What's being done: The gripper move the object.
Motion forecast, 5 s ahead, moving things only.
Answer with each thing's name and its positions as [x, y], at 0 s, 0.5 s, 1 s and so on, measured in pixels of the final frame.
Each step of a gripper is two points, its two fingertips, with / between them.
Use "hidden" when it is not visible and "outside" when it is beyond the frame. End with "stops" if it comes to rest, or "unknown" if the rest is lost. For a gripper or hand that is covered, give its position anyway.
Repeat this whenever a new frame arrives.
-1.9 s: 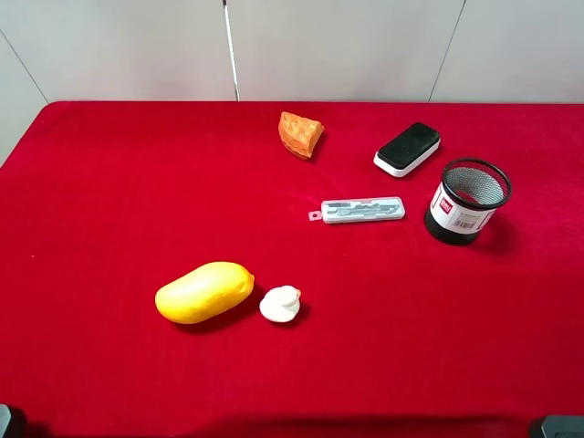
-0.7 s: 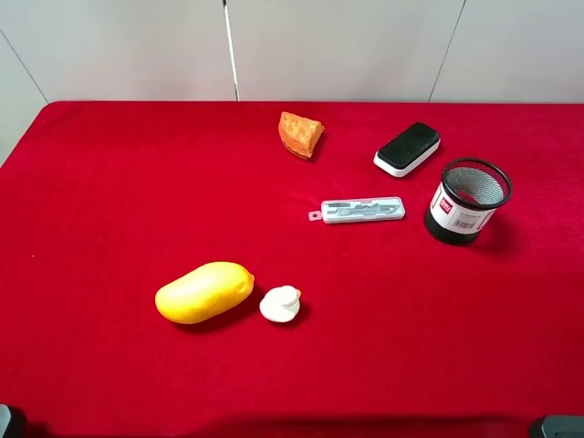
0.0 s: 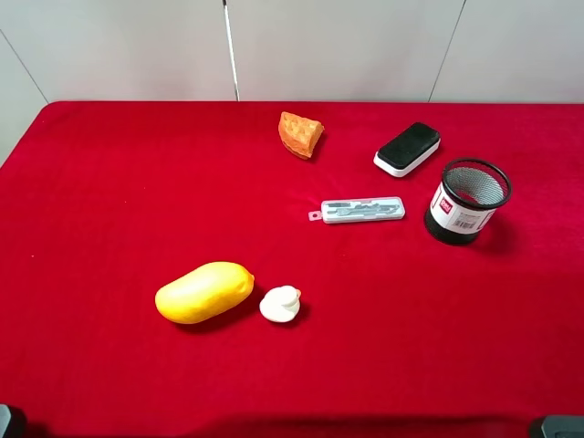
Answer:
black robot gripper: outside outside outside outside outside outside [418, 26]/[417, 17] [340, 17]/[342, 11] [293, 35]/[302, 23] [275, 65]/[300, 40] [269, 97]/[299, 64]

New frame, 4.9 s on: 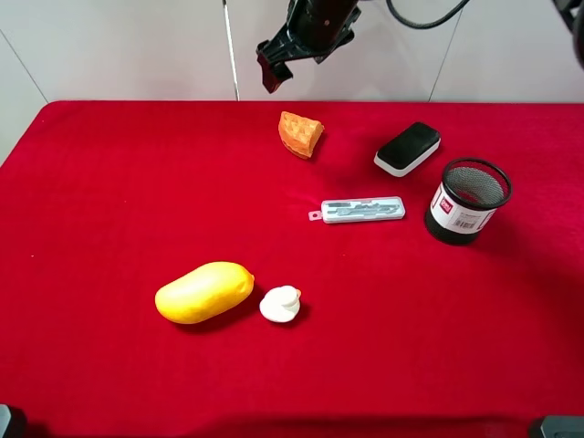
orange waffle wedge: [300, 134] [300, 134] [300, 134] [300, 134] [300, 134] [300, 134] [301, 133] [301, 132] [304, 122] [307, 108] [320, 92]
black robot gripper: [270, 92]/[300, 59] [264, 113]/[296, 80] [272, 127]/[302, 95] [280, 141]/[308, 110] [284, 148]/[311, 117] [286, 152]/[313, 122] [290, 151]/[310, 126] [291, 151]/[309, 127] [292, 140]/[311, 116] [294, 126]/[314, 102] [308, 113]/[329, 87]

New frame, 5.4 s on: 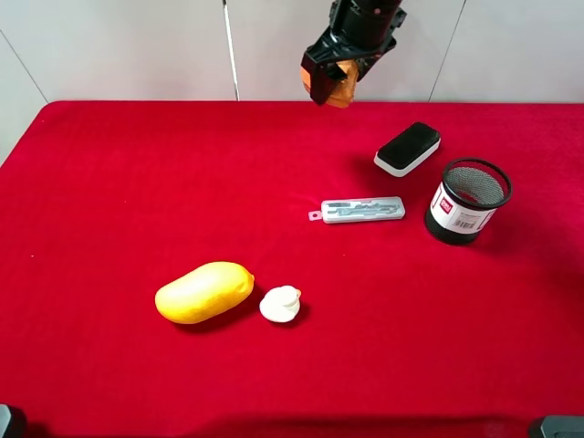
orange waffle wedge: [329, 81] [364, 109] [393, 157] [399, 214] [398, 243] [400, 263] [404, 271] stops
black robot gripper: [318, 104]/[339, 76] [353, 136]/[374, 103] [382, 186]/[404, 151] [388, 243]/[410, 208] [385, 269]/[409, 236] [388, 287]/[413, 255] [392, 295]/[416, 264] [393, 296]/[417, 265] [393, 296]/[417, 265] [393, 295]/[417, 264] [388, 294]/[422, 259]

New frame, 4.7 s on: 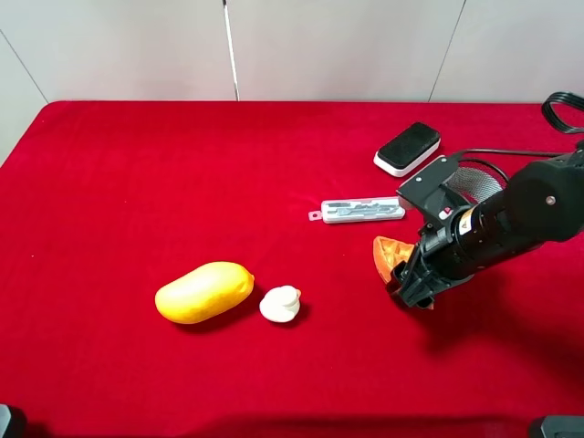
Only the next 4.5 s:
black robot gripper: [392, 295]/[417, 264] [386, 294]/[426, 256] [397, 293]/[435, 255] [409, 291]/[443, 253] [421, 290]/[452, 252] [490, 306]/[500, 281] [552, 311]/[550, 294] [580, 306]/[579, 288] outside outside

